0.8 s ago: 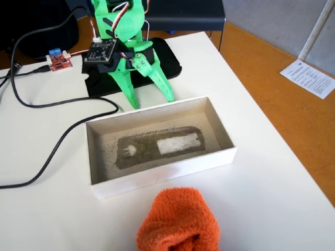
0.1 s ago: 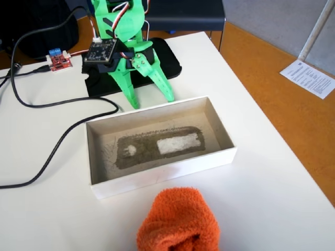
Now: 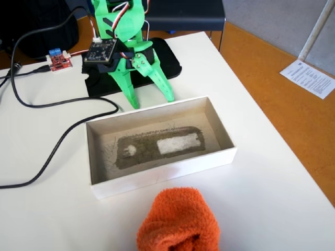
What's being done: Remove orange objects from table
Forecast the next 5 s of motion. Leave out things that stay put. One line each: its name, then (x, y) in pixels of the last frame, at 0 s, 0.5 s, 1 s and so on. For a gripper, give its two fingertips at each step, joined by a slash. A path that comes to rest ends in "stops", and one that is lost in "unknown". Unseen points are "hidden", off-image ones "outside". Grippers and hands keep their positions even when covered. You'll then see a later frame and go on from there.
fuzzy orange sock: (178, 226) (178, 226) (178, 226) (178, 226) (178, 226) (178, 226) (178, 226) (182, 228) (182, 234) (184, 227) (179, 181)
green gripper: (137, 109)/(172, 101) (137, 109)/(172, 101) (137, 109)/(172, 101) (137, 109)/(173, 101) (132, 102)/(181, 88) (124, 90)/(193, 68) (128, 205)/(197, 183) (142, 245)/(206, 218) (148, 250)/(199, 227) (147, 227)/(188, 214) (136, 156)/(179, 147)

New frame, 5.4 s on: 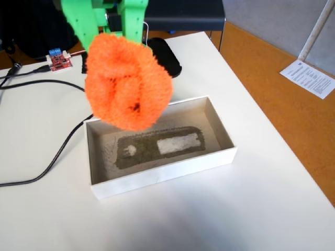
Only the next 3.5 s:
fuzzy orange sock: (127, 83) (131, 91) (138, 97) (145, 102) (153, 108) hidden hidden hidden
green gripper: (92, 58)/(133, 53) (100, 70)/(135, 64) (107, 78)/(140, 71) (115, 83)/(146, 76) (122, 89)/(153, 81) outside outside (135, 111)/(180, 92)

